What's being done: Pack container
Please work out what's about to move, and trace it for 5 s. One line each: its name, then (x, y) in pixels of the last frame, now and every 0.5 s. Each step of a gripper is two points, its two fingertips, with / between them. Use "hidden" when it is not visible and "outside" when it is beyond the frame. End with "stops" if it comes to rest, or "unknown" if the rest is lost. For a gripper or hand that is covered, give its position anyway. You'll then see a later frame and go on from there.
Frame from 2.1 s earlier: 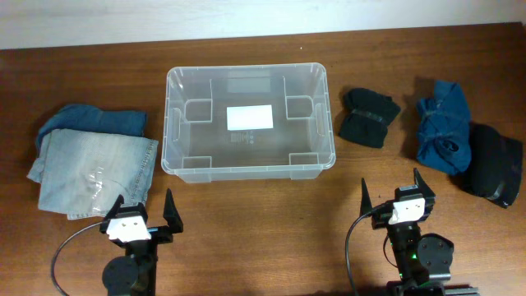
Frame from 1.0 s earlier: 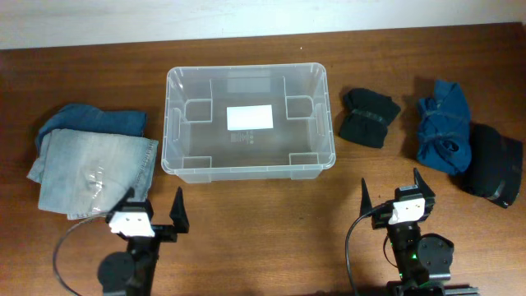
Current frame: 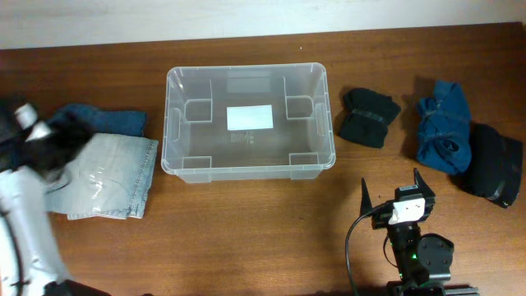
light blue folded jeans: (95, 173) (95, 173) (97, 168) (103, 155) (76, 104) (161, 59) (237, 102) (231, 95) (227, 92) (231, 103) (236, 120)
robot's left gripper: (67, 161)/(93, 127) (78, 218)/(79, 181) (85, 197)/(87, 189) (97, 173)/(97, 172) (49, 95)/(50, 94) (169, 56)/(170, 57) (227, 69)/(227, 70) (228, 70)/(228, 72) (234, 80)/(234, 81) (243, 94)/(242, 95) (231, 67)/(247, 106)

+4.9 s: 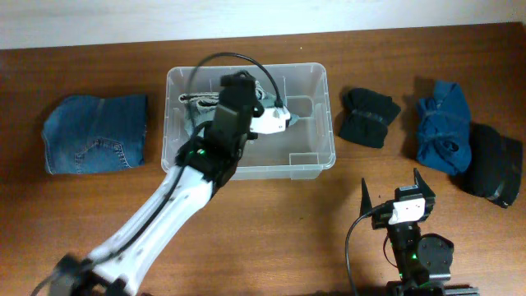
light blue folded jeans: (235, 115) (242, 141) stops
dark blue folded jeans: (96, 134) (96, 134) (96, 134) (96, 134) (96, 134) (96, 134) (96, 134) (97, 134) (97, 133) (98, 125) (104, 108)
robot's left gripper: (242, 70)/(246, 109) (234, 82)/(267, 115) (102, 99)/(146, 93) (49, 164)/(67, 128) (81, 190)/(88, 154) (81, 196)/(88, 161) (66, 175)/(74, 144) (66, 165)/(70, 150) (66, 180)/(72, 149) (60, 150)/(60, 149) (54, 98)/(56, 96)

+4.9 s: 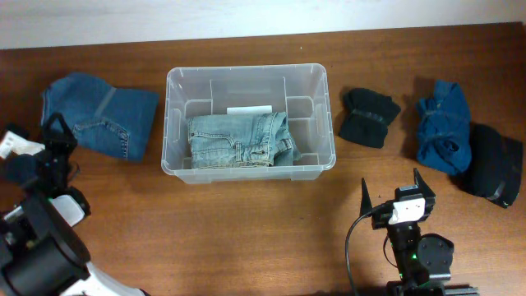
dark blue folded jeans: (100, 115) (120, 79) (171, 59) (194, 73) (210, 83) (220, 105) (231, 136) stops
robot's left gripper: (58, 113)/(60, 111) (92, 47)/(97, 46) (190, 25)/(195, 31) (232, 54)/(233, 61) (245, 45)/(243, 51) (253, 101)/(249, 106) (269, 115)/(263, 158) (210, 122)/(249, 134) (211, 148)/(248, 153) (203, 87)/(246, 94) (140, 87)/(187, 85)
robot's right gripper: (365, 179)/(409, 171) (365, 179)/(409, 171) (365, 179)/(409, 171) (365, 179)/(409, 171) (365, 179)/(409, 171) (365, 179)/(409, 171) (365, 179)/(409, 171) (365, 179)/(409, 171) (365, 179)/(409, 171) (365, 179)/(409, 171) (386, 151)/(437, 146)

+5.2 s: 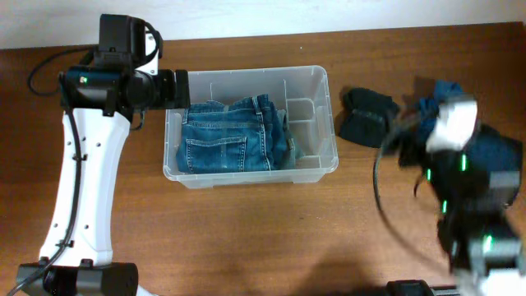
blue rolled garment: (444, 129) (444, 129) (443, 131) (413, 126) (342, 113) (286, 105) (293, 117) (295, 120) (297, 123) (297, 126) (297, 127)
robot's left gripper: (138, 92)/(184, 90) (138, 92)/(184, 90) (147, 98)/(190, 96) (147, 97)/(190, 96) (137, 94)/(181, 91) (126, 97)/(169, 91) stops
robot's right gripper: (388, 108)/(439, 104) (417, 110)/(459, 118) (427, 135)/(442, 139) (440, 134)/(441, 134) (339, 85)/(340, 85) (283, 107)/(284, 107) (293, 116)/(294, 116) (274, 107)/(307, 102) (291, 114)/(291, 114) (290, 130)/(290, 130) (286, 104)/(314, 101)

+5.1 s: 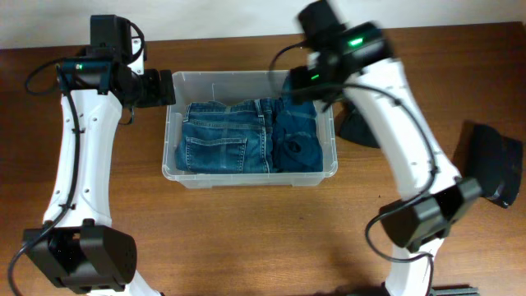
large black folded garment: (493, 164) (493, 164) (493, 164) (490, 164) (466, 148) (430, 105) (350, 81) (293, 99) (291, 109) stops
robot's right gripper: (299, 94)/(334, 92) (429, 96)/(471, 110) (455, 141)/(495, 156) (459, 155)/(495, 169) (476, 166)/(477, 166) (443, 105)/(443, 105) (314, 80)/(314, 80) (300, 101)/(300, 101) (286, 117)/(287, 117) (269, 109)/(293, 106) (288, 124)/(288, 124)

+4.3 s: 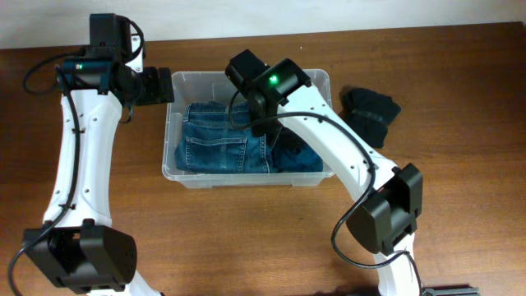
small black rolled garment: (368, 118) (368, 118) (368, 118) (368, 118) (368, 119) (369, 120) (373, 121) (354, 80) (256, 101) (213, 125) (213, 128)
robot's left gripper: (123, 94)/(167, 89) (123, 94)/(167, 89) (123, 94)/(167, 89) (120, 94)/(164, 89) (114, 95)/(158, 88) (113, 94)/(157, 88) (112, 94)/(156, 88) (108, 88)/(153, 82) (93, 93)/(137, 84) stops
robot's right gripper: (268, 124)/(298, 120) (289, 111)/(289, 111) (293, 124)/(294, 124) (317, 76)/(356, 76) (352, 107)/(384, 115) (357, 133)/(382, 140) (370, 140)/(371, 140) (365, 67)/(366, 67) (249, 111)/(250, 111) (203, 148)/(239, 140) (216, 122)/(216, 122)

